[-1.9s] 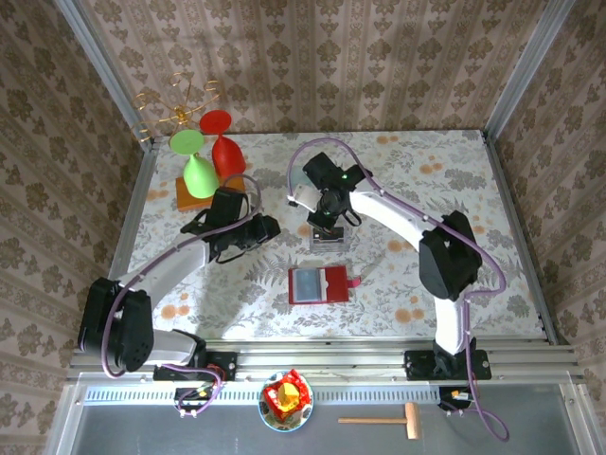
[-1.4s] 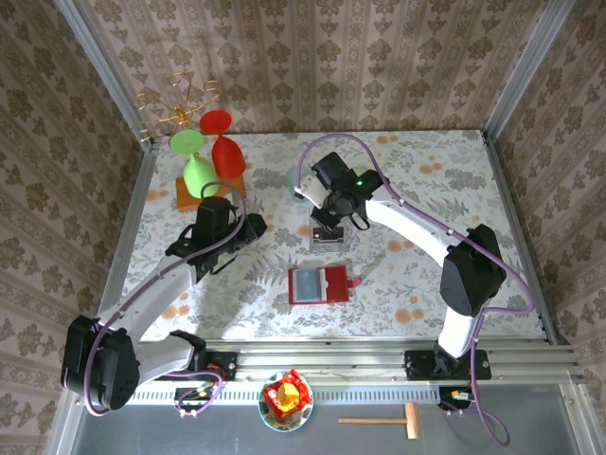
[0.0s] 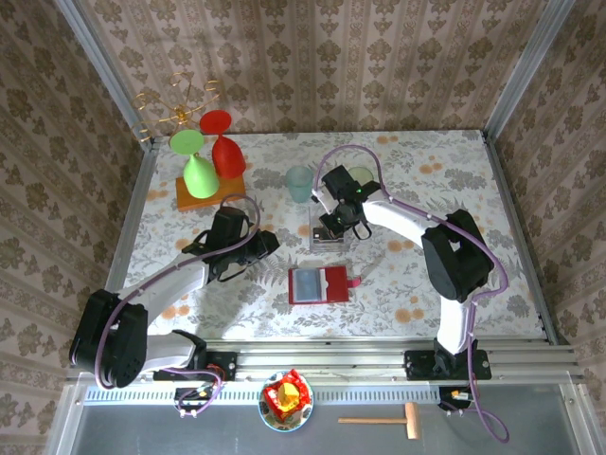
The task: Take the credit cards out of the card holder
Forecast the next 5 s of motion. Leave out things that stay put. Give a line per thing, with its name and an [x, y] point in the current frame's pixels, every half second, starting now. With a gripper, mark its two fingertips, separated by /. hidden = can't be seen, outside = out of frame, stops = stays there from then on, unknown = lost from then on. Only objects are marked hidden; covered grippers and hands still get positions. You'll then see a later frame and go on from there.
robot's left gripper: [272, 246]/[278, 243] [276, 247]/[282, 244] [292, 258]/[294, 257] [293, 274]/[294, 274] [290, 283]/[290, 283] [290, 286]/[290, 286] [290, 286]/[290, 286] [290, 286]/[290, 285] [289, 285]/[289, 285] [287, 271]/[288, 271] [295, 267]/[299, 264]
robot's right gripper: [330, 226]/[330, 226] [330, 228]/[330, 228] [332, 236]/[333, 236] [321, 268]/[324, 268] [313, 270]/[319, 272] [307, 280]/[314, 282] [307, 284]/[315, 285] [309, 282]/[317, 284] [313, 283]/[322, 285] stops

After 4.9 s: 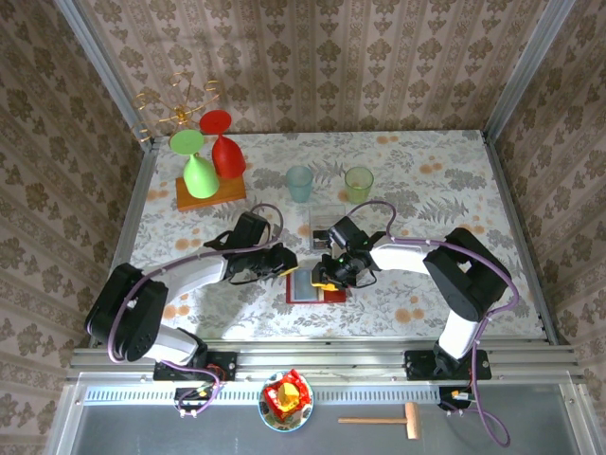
robot's left gripper: [294, 267]/[298, 265] [300, 271]/[305, 268] [293, 280]/[299, 276] [291, 280]/[298, 276] [290, 283]/[297, 279] [288, 283]/[297, 278] [293, 277]/[301, 272] [300, 279]/[308, 274] [314, 272]/[322, 267] [327, 272]/[336, 266] [320, 270]/[329, 265]
robot's right gripper: [314, 284]/[322, 286] [314, 283]/[321, 286] [315, 282]/[322, 284] [308, 280]/[315, 283] [309, 282]/[315, 285] [312, 283]/[318, 286] [313, 283]/[320, 286] [313, 283]/[320, 286] [326, 269]/[333, 273] [343, 269]/[350, 273] [336, 273]/[342, 276]

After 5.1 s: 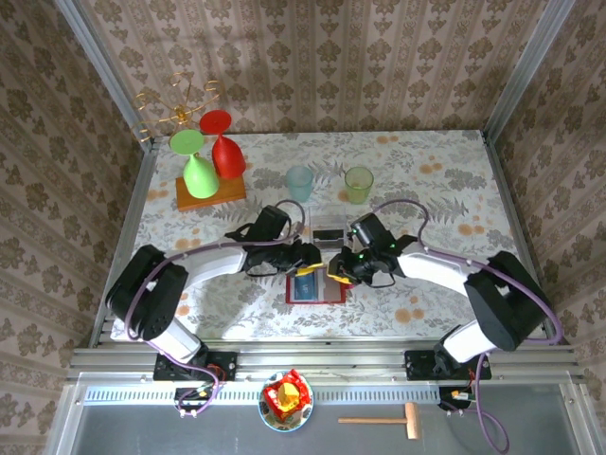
robot's left gripper: [314, 268]/[322, 263] [291, 280]/[300, 275] [289, 283]/[297, 278] stops
robot's right gripper: [329, 273]/[335, 276] [312, 275]/[317, 278] [309, 278]/[314, 280] stops

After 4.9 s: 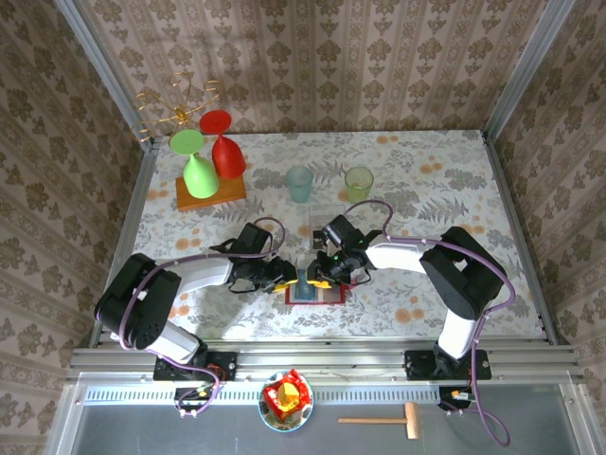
blue credit card: [305, 285] [306, 285] [306, 285] [307, 285] [307, 285] [310, 285] [312, 285] [312, 285] [312, 285] [313, 285] [318, 284]
robot's right gripper: [309, 281]/[315, 284] [311, 281]/[317, 283] [311, 279]/[318, 281] [309, 279]/[315, 281] [310, 281]/[316, 284] [312, 280]/[319, 282] [317, 278]/[323, 280] [319, 281]/[324, 283] [317, 282]/[321, 283] [318, 283]/[319, 283] [329, 280]/[330, 280]

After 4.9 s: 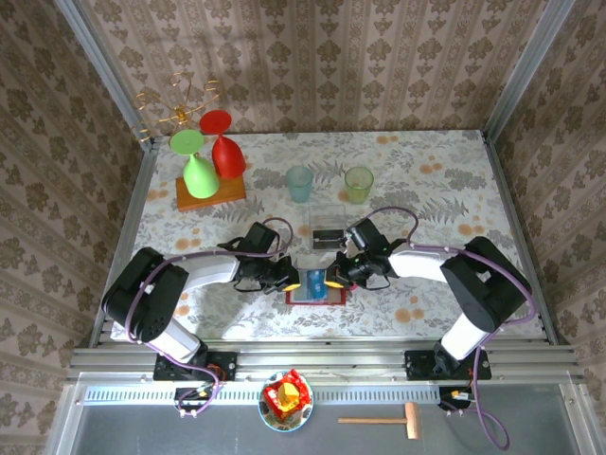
blue credit card: [317, 284] [320, 285] [323, 285] [324, 284] [326, 271] [331, 239] [332, 226] [330, 222] [328, 218] [329, 221] [329, 226]
robot's left gripper: [298, 284]/[299, 284] [297, 284]/[298, 284] [297, 284]/[298, 284] [297, 284]/[298, 284] [296, 278]/[298, 277] [280, 254]/[286, 249] [268, 256]/[275, 251] [266, 255]/[272, 250] [267, 247]/[273, 241] stops
robot's right gripper: [326, 281]/[327, 281] [334, 282]/[334, 282] [331, 282]/[333, 283] [327, 279]/[329, 280] [332, 274]/[332, 274] [336, 234]/[336, 234] [334, 222]/[334, 222] [326, 210]/[326, 210] [327, 212]/[327, 212] [328, 220]/[328, 220] [329, 228]/[329, 226]

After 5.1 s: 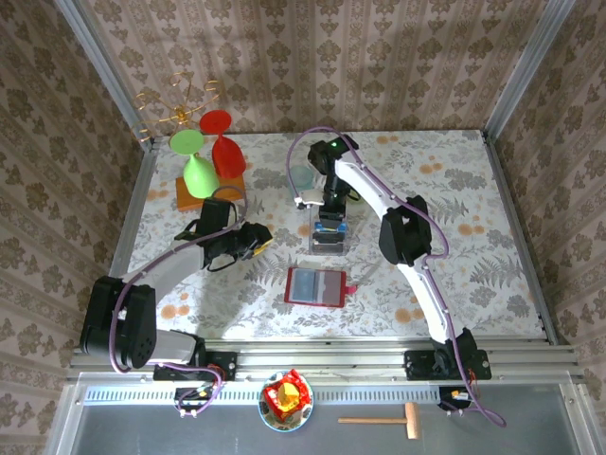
robot's left gripper: [266, 244]/[272, 238] [267, 243]/[273, 237] [279, 252]/[285, 247] [285, 273]/[291, 269] [287, 283]/[293, 279] [287, 287]/[293, 283] [286, 287]/[292, 283] [286, 287]/[292, 283] [287, 280]/[293, 275] [296, 282]/[303, 277] [302, 279]/[308, 275]
robot's right gripper: [329, 228]/[330, 224] [331, 204]/[332, 201] [325, 225]/[328, 223] [319, 252]/[321, 252] [316, 267]/[321, 268] [301, 280]/[306, 282] [302, 286]/[310, 288] [306, 286]/[315, 288] [308, 286]/[316, 289] stops

